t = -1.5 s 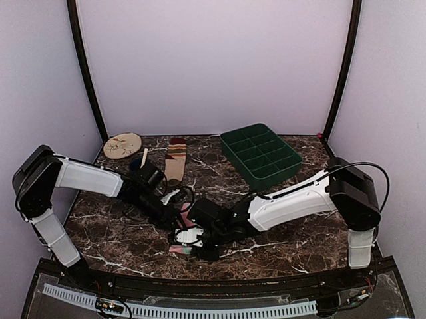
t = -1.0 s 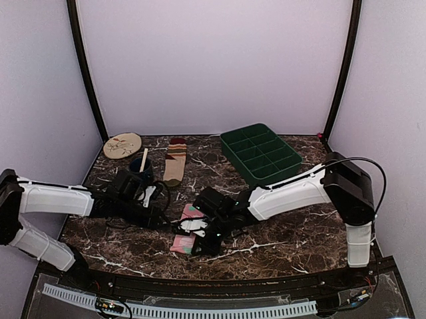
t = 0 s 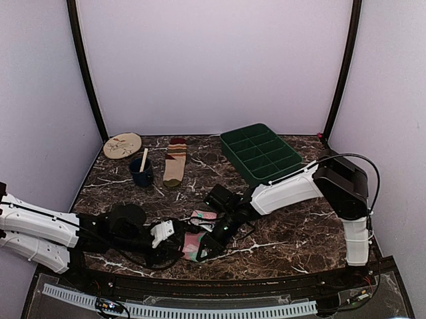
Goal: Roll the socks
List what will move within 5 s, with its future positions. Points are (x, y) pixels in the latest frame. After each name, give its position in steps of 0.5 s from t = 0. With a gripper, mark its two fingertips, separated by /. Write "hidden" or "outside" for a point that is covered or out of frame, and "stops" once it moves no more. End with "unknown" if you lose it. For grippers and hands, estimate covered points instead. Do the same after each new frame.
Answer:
pink sock with teal patches: (198, 236) (201, 236) (205, 236) (205, 236) (205, 237) (206, 237) (208, 237) (211, 237) (217, 237) (221, 239) (223, 244)
left gripper: (183, 256)/(186, 246) (192, 258)/(194, 249) (201, 260)/(202, 253) (201, 262)/(203, 255) (202, 264)/(204, 258) (202, 265)/(205, 259) (204, 264)/(208, 258) (208, 262)/(212, 257) (212, 262)/(216, 257) (214, 263)/(217, 259) (213, 269)/(216, 265)
right gripper: (198, 258)/(201, 261) (201, 259)/(204, 262) (204, 260)/(207, 263) (204, 261)/(208, 264) (205, 261)/(208, 264) (206, 260)/(210, 263) (208, 258)/(212, 261) (211, 256)/(215, 259) (215, 257)/(220, 260) (223, 255)/(229, 259) (232, 252)/(238, 257)

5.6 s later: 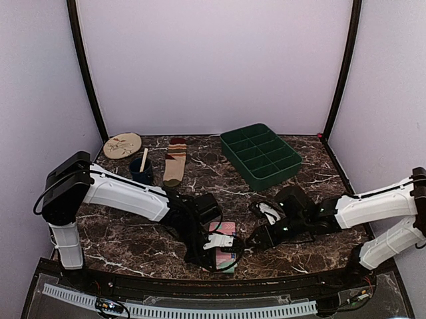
pink sock with teal patches: (222, 247) (221, 248) (220, 249) (219, 250) (218, 250) (217, 250) (217, 251) (216, 251) (218, 250) (219, 246) (212, 249)
left gripper: (212, 271)/(216, 268) (212, 272)/(216, 269) (212, 274)/(216, 270) (211, 273)/(215, 270) (210, 274)/(214, 271) (209, 274)/(213, 271) (209, 274)/(213, 271) (208, 273)/(212, 271) (207, 265)/(211, 262) (205, 253)/(210, 249) (199, 232)/(203, 229)
right gripper: (245, 243)/(251, 250) (246, 253)/(252, 260) (229, 267)/(232, 274) (217, 268)/(221, 276) (213, 268)/(217, 276) (214, 268)/(218, 276) (214, 269)/(219, 276) (216, 270)/(220, 276) (215, 268)/(220, 274) (214, 265)/(218, 271) (210, 271)/(214, 274)

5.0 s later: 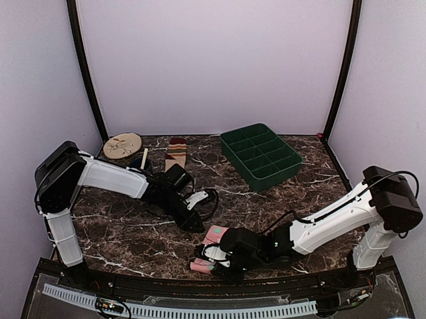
pink sock with teal patches: (212, 249) (210, 250) (208, 252) (208, 253) (208, 253) (210, 254) (211, 255) (212, 256) (214, 257) (215, 257) (223, 248)
left gripper: (199, 232)/(204, 229) (187, 235)/(193, 232) (183, 237)/(189, 234) (185, 249)/(193, 244) (188, 259)/(195, 254) (194, 269)/(206, 258) (199, 275)/(213, 261) (201, 275)/(215, 262) (205, 276)/(217, 266) (208, 276)/(216, 267) (214, 266)/(218, 262)
right gripper: (210, 270)/(214, 274) (210, 272)/(214, 275) (208, 273)/(212, 276) (207, 273)/(211, 276) (208, 273)/(212, 275) (212, 273)/(216, 276) (214, 273)/(218, 276) (215, 274)/(219, 276) (217, 274)/(221, 277) (221, 273)/(225, 276) (231, 263)/(235, 267)

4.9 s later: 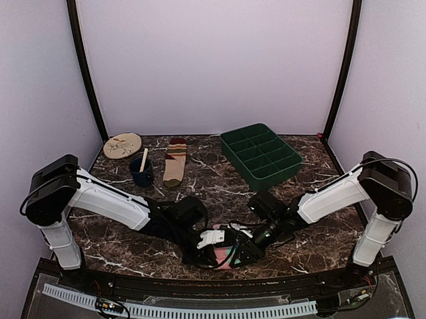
pink sock with teal patches: (223, 249) (225, 243) (224, 240) (221, 238) (219, 237) (218, 237) (218, 238) (217, 238) stops
left gripper: (214, 267)/(218, 263) (215, 258)/(219, 255) (214, 255)/(218, 252) (210, 251)/(214, 249) (209, 251)/(213, 248) (209, 251)/(213, 248) (209, 251)/(213, 249) (208, 251)/(212, 248) (203, 244)/(208, 241) (196, 234)/(201, 231) (192, 242)/(198, 237)
right gripper: (230, 265)/(234, 268) (241, 251)/(245, 256) (251, 237)/(257, 244) (241, 241)/(246, 250) (231, 246)/(235, 254) (226, 249)/(230, 257) (224, 251)/(228, 257) (224, 252)/(229, 257) (220, 250)/(224, 255) stops

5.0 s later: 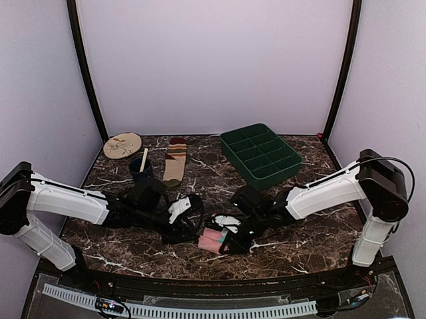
left gripper: (192, 241)/(198, 237) (197, 252)/(206, 244) (204, 255)/(213, 241) (207, 256)/(215, 244) (208, 257)/(214, 249) (210, 257)/(214, 253) (211, 256)/(215, 253) (212, 254)/(216, 252) stops
right gripper: (219, 251)/(223, 254) (218, 255)/(222, 258) (219, 256)/(223, 259) (220, 256)/(223, 259) (221, 257)/(224, 260) (225, 257)/(229, 259) (233, 252)/(237, 256) (238, 249)/(243, 254) (242, 248)/(247, 254) (233, 250)/(239, 255) (225, 253)/(230, 258)

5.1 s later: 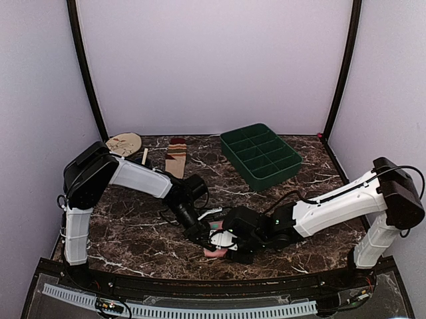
pink sock with teal patches: (218, 241) (218, 240) (214, 238) (210, 236) (210, 237) (209, 239) (209, 240) (210, 242) (212, 244) (214, 245) (219, 245)
left gripper: (211, 252)/(216, 249) (211, 251)/(215, 249) (203, 245)/(208, 241) (196, 238)/(201, 234) (182, 233)/(188, 229) (185, 243)/(193, 238) (190, 250)/(200, 243) (198, 252)/(204, 240) (201, 257)/(206, 245) (205, 257)/(209, 247) (209, 255)/(213, 249)
right gripper: (224, 253)/(229, 259) (224, 252)/(228, 257) (219, 249)/(223, 254) (214, 247)/(218, 251) (212, 247)/(216, 250) (211, 248)/(215, 251) (210, 251)/(214, 254) (212, 252)/(216, 256) (212, 253)/(216, 256) (214, 252)/(218, 255) (219, 251)/(223, 255)

